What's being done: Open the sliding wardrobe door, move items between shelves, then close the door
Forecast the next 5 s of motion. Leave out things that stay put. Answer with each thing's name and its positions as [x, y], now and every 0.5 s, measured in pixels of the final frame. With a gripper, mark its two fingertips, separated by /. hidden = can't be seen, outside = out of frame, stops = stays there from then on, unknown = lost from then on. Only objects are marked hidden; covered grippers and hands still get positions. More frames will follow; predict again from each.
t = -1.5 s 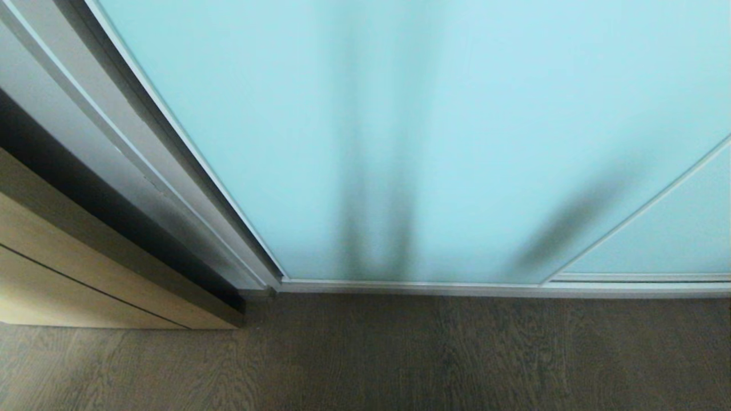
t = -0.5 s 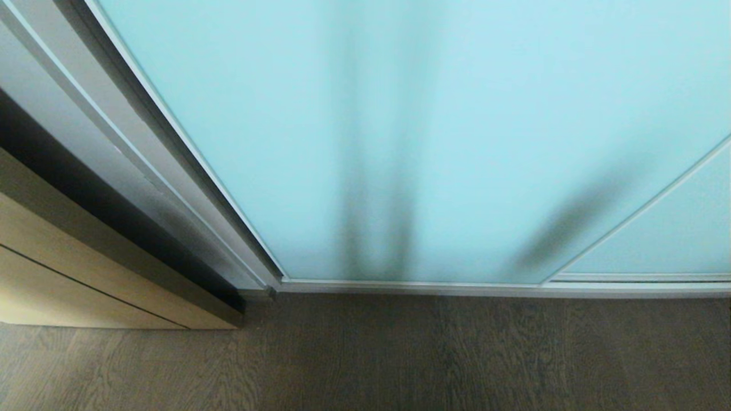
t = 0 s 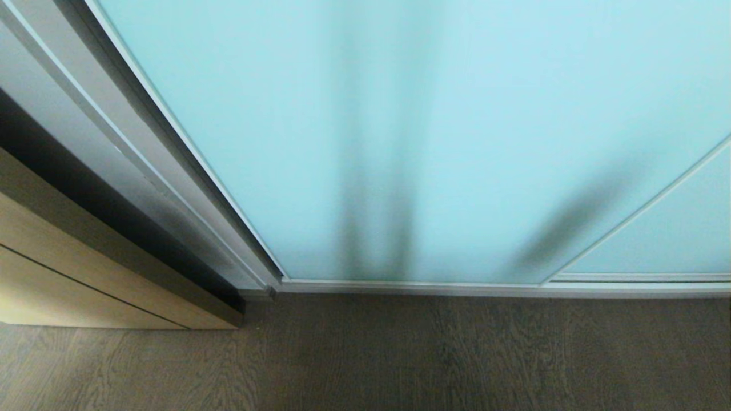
robot's left gripper: outside outside outside outside outside outside [9, 206]/[11, 207] [81, 171]/[82, 171] [103, 150]/[104, 150] [120, 154]/[121, 155] [128, 142]/[130, 142]

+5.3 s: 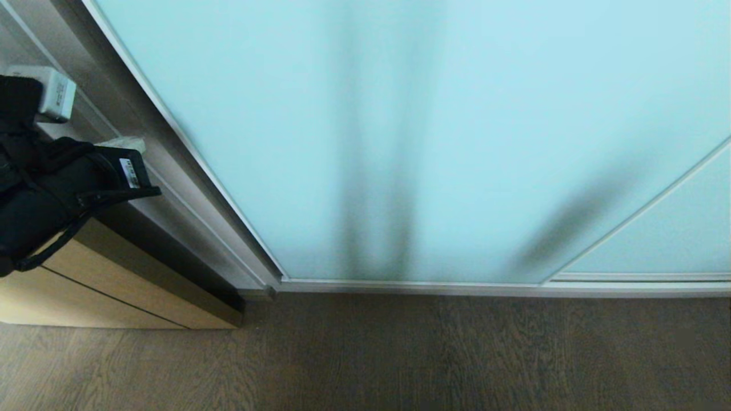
light blue sliding wardrobe door: [425, 124] [425, 124] [425, 124] [425, 124] [425, 124] [425, 124] [425, 124] [425, 124] [425, 124] [433, 125] [447, 126]
robot's left gripper: [135, 142]/[136, 142] [147, 133]/[148, 133] [181, 146]/[182, 146] [175, 143]/[176, 143] [141, 150]/[142, 150] [146, 145]/[147, 145] [158, 141]/[159, 141] [174, 146]/[175, 146] [168, 139]/[169, 139] [179, 143]/[180, 143] [203, 142]/[204, 143]

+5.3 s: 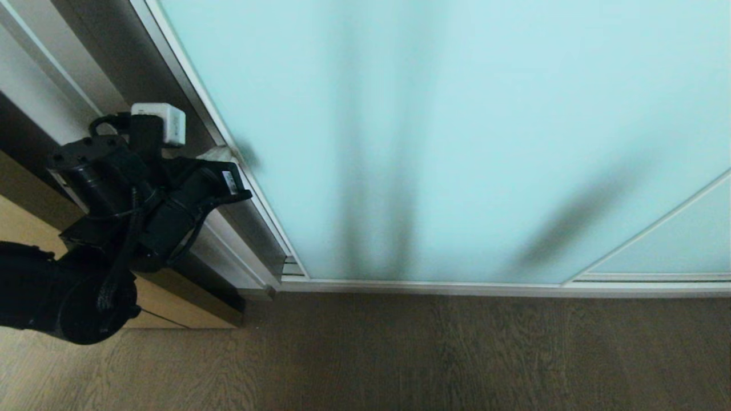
light blue sliding wardrobe door: [455, 127] [506, 134] [545, 139] [575, 145] [599, 151] [617, 158] [632, 166] [641, 174] [649, 183] [654, 191] [656, 196]
robot's left gripper: [231, 149]/[232, 149] [274, 158]/[275, 158] [343, 176]/[344, 176] [396, 189]/[397, 189] [428, 183]/[429, 183] [428, 142]/[429, 143] [274, 83]/[275, 83] [17, 152]/[19, 152] outside outside outside

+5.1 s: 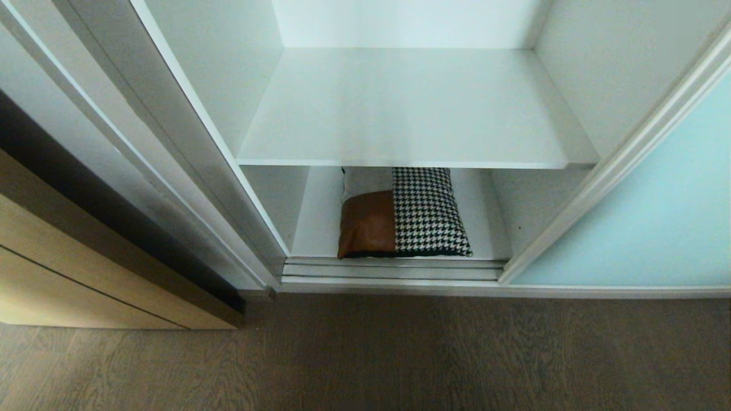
light blue sliding wardrobe door: [657, 198] [657, 198] [658, 199] [658, 200] [658, 200] [658, 200] [658, 200] [658, 200] [658, 200] [658, 200] [659, 218]

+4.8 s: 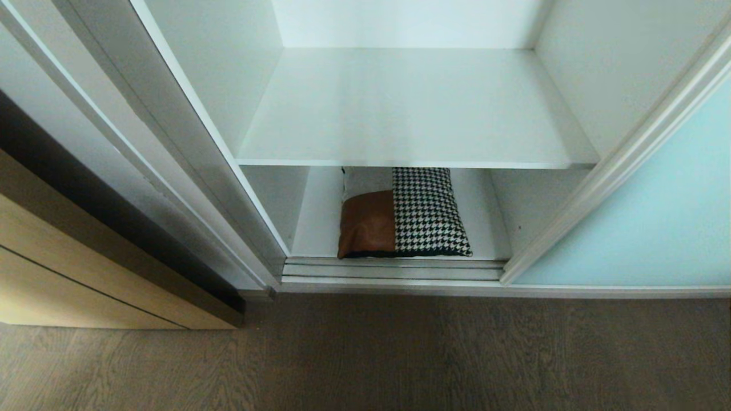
light blue sliding wardrobe door: [658, 200] [660, 245] [661, 277] stops
robot's right gripper: outside outside outside outside outside outside outside outside outside [617, 379]/[618, 379] [548, 340]/[549, 340]

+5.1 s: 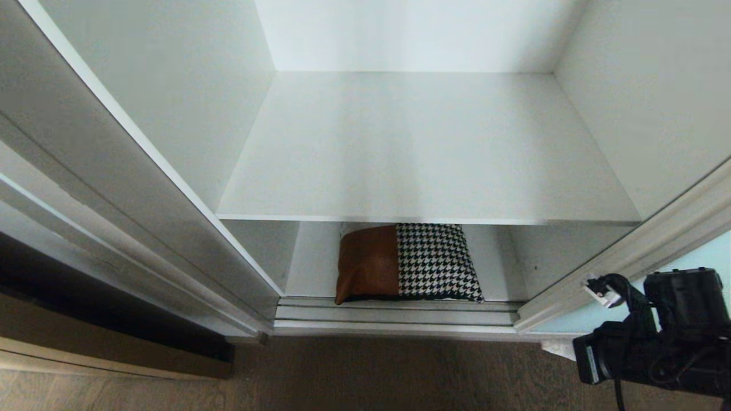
robot's right gripper: [542, 338]/[543, 338] [518, 332]/[519, 332] [508, 333]/[509, 332] [499, 340]/[500, 340] [490, 346]/[499, 344] [473, 329]/[498, 324] [462, 312]/[491, 308] [455, 295]/[484, 292] [454, 282]/[483, 281] [455, 290]/[483, 290] [448, 297]/[475, 298]

